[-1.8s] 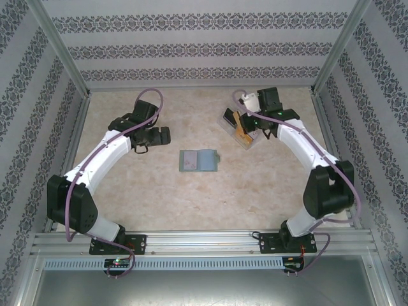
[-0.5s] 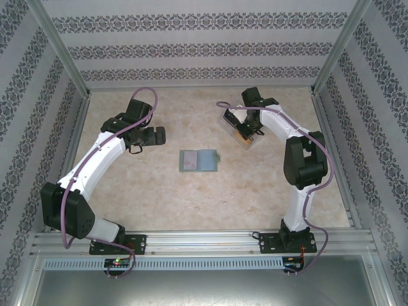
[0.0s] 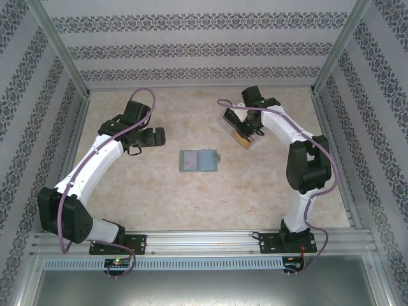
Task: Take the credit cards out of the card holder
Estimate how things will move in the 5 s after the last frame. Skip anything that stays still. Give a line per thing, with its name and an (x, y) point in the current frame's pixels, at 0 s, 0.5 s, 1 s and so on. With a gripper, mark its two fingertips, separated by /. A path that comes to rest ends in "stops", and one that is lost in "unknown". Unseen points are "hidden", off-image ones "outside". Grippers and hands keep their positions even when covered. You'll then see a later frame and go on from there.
pale pink card: (190, 160) (190, 160) (190, 160) (190, 160) (191, 160) (192, 160) (192, 161) (193, 161) (194, 161) (198, 160) (203, 161)
robot's left gripper: (136, 140)/(160, 138) (135, 141)/(159, 139) (137, 149)/(160, 145) (156, 159)/(172, 152) (174, 161)/(180, 157) (182, 163)/(186, 160) (183, 163)/(188, 160) (185, 162)/(188, 160) (188, 161)/(191, 159) (197, 161)/(203, 156) (199, 160)/(206, 155)
robot's right gripper: (242, 133)/(247, 130) (208, 151)/(220, 147) (193, 160)/(205, 158) (195, 158)/(206, 156) (198, 157)/(205, 156) (198, 157)/(205, 156) (199, 157)/(205, 156) (198, 157)/(204, 156) (197, 156)/(204, 156) (207, 148)/(215, 149) (212, 145)/(218, 146)

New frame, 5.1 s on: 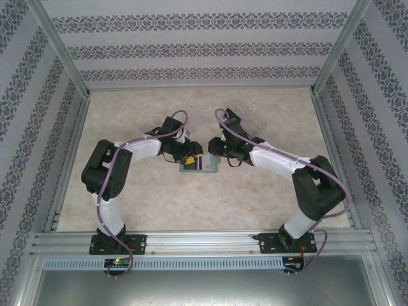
pale pink card: (204, 161) (204, 161) (205, 160) (205, 160) (206, 159) (204, 159) (199, 157) (194, 156) (191, 147) (188, 133) (190, 128)
robot's left gripper: (196, 159)/(203, 155) (192, 159)/(198, 156) (195, 160)/(199, 157) (197, 160)/(200, 158) (199, 159)/(199, 158) (196, 159)/(196, 159) (195, 160)/(197, 158) (196, 157)/(196, 157) (180, 142)/(180, 142) (183, 132)/(183, 132) (186, 128)/(186, 128)
robot's right gripper: (211, 147)/(216, 148) (208, 158)/(212, 158) (208, 160)/(212, 160) (208, 159)/(212, 160) (209, 159)/(212, 159) (209, 159)/(213, 159) (208, 160)/(210, 160) (208, 160)/(210, 160) (202, 148)/(209, 150) (191, 134)/(199, 139) (196, 126)/(198, 129)

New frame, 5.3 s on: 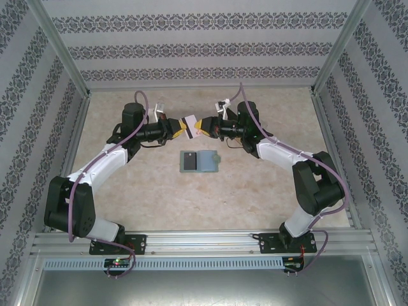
pale pink card: (191, 126) (204, 125) (247, 124) (248, 127) (249, 129) stops
robot's left gripper: (186, 127)/(186, 127) (167, 137)/(179, 126) (145, 141)/(163, 132) (139, 138)/(157, 130) (139, 140)/(157, 131) (140, 141)/(158, 131) (140, 141)/(158, 132) (141, 141)/(159, 132) (142, 141)/(159, 132) (148, 146)/(164, 136) (165, 154)/(179, 146)
robot's right gripper: (196, 127)/(196, 127) (205, 124)/(205, 124) (245, 119)/(245, 119) (245, 127)/(246, 127) (247, 126)/(248, 126) (249, 128)/(250, 128) (249, 129)/(250, 128) (249, 124)/(256, 120) (236, 125)/(247, 123) (198, 153)/(207, 155) (193, 155)/(199, 158)

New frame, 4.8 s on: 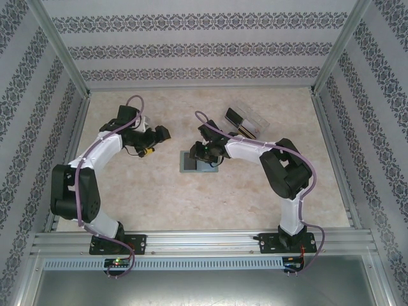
robot's left gripper: (155, 149)/(170, 139) (177, 158)/(186, 152) (184, 155)/(187, 154) (184, 159)/(186, 158) (184, 159)/(185, 158) (184, 159)/(185, 158) (184, 159)/(185, 159) (184, 159)/(188, 157) (188, 157)/(189, 157) (188, 161)/(189, 160) (188, 161)/(189, 160)
robot's right gripper: (193, 156)/(199, 158) (195, 157)/(200, 159) (196, 157)/(200, 159) (196, 157)/(199, 158) (196, 157)/(198, 158) (196, 157)/(199, 158) (196, 158)/(198, 159) (199, 159)/(200, 159) stops

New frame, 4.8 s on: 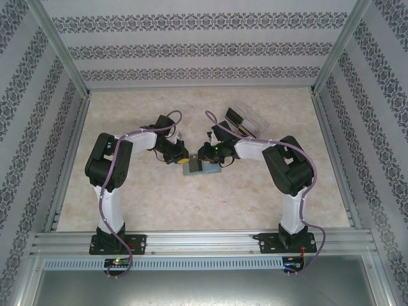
black card: (195, 163) (195, 163) (195, 163) (198, 162) (210, 152) (220, 135) (230, 119) (233, 114) stops
robot's left gripper: (188, 161)/(189, 160) (188, 161)/(189, 160) (188, 161)/(189, 160) (187, 160)/(191, 158) (179, 151)/(191, 145) (144, 142)/(164, 134) (140, 141)/(160, 134) (140, 144)/(160, 136) stops
robot's right gripper: (198, 158)/(202, 159) (200, 163)/(203, 165) (198, 164)/(201, 165) (203, 162)/(203, 162) (213, 151)/(214, 152) (229, 116)/(230, 116) (233, 108)/(233, 107) (233, 113)/(233, 113) (234, 116)/(234, 116) (235, 111)/(235, 111) (237, 116)/(238, 116)

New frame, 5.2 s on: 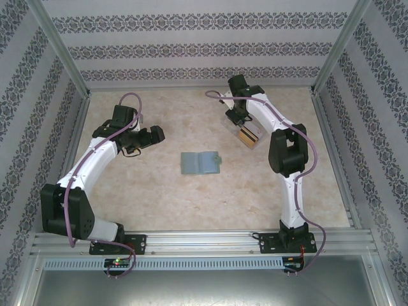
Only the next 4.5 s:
robot's left gripper: (142, 145)/(161, 138) (142, 145)/(161, 138) (142, 145)/(162, 138) (152, 150)/(167, 144) (177, 160)/(185, 157) (186, 164)/(191, 163) (187, 165)/(190, 164) (189, 166)/(191, 165) (188, 164)/(193, 162) (159, 142)/(177, 136)
robot's right gripper: (237, 117)/(237, 117) (238, 116)/(240, 115) (234, 116)/(242, 113) (215, 152)/(225, 151) (212, 164)/(219, 165) (212, 167)/(219, 168) (212, 167)/(216, 168) (206, 165)/(206, 165) (204, 159)/(208, 159) (223, 137)/(239, 140)

